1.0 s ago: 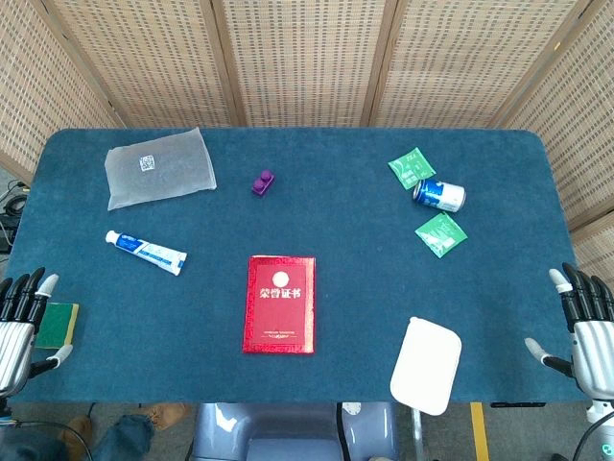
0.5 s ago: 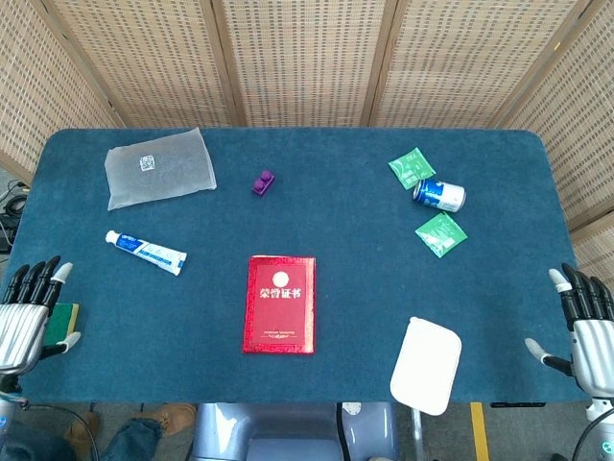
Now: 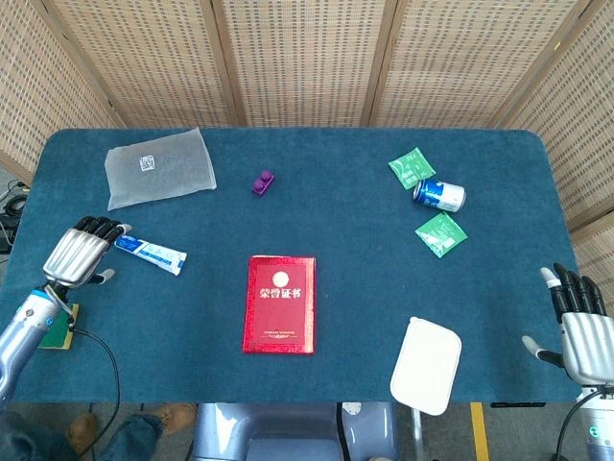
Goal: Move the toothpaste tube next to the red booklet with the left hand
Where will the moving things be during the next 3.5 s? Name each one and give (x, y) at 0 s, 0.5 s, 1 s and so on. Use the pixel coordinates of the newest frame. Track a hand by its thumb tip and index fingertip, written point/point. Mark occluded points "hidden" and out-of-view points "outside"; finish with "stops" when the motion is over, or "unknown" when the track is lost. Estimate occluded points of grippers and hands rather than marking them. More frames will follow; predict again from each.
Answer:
blue and white toothpaste tube: (148, 254) (148, 254) (151, 251) (168, 236) (248, 212) (287, 232) (288, 239) (288, 239)
left robot hand: (112, 272)/(129, 228) (131, 264)/(148, 230) (144, 260)/(156, 231) (161, 244)/(166, 221) (238, 222)/(243, 195) (278, 239)/(285, 215) (276, 245)/(290, 212) (266, 244)/(285, 182)
right robot hand: (525, 338)/(544, 269) (524, 337)/(541, 270) (525, 337)/(543, 269) (526, 336)/(546, 268) (533, 334)/(557, 266) (553, 333)/(582, 266) (557, 333)/(590, 266) (549, 333)/(579, 265)

